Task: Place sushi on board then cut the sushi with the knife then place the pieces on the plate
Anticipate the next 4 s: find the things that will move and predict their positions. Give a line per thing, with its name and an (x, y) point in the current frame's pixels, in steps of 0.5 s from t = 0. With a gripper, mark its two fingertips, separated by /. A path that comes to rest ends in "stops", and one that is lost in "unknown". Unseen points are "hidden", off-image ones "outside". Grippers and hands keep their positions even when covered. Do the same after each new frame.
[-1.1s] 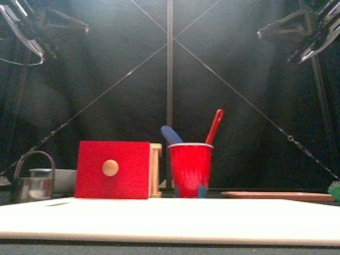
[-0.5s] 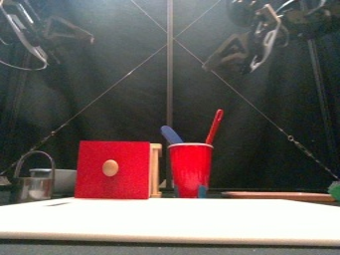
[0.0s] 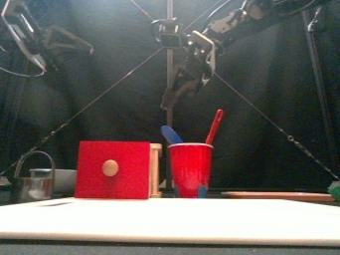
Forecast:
dark green toy sushi roll: hidden hidden hidden hidden hidden hidden (127, 143) (152, 121) (192, 126)
left gripper: (92, 50)/(91, 53) (92, 70)/(90, 73) (92, 72)/(90, 75) (92, 72)/(90, 75) (91, 75)/(89, 78) (90, 78)/(88, 80) stops
right gripper: (163, 107)/(166, 109) (134, 127)/(133, 126) (130, 136)/(129, 137) (129, 139)/(127, 144) (130, 148)/(129, 152) (126, 149)/(127, 150) (130, 123)/(131, 125) (155, 101)/(154, 103) (193, 104)/(189, 105)

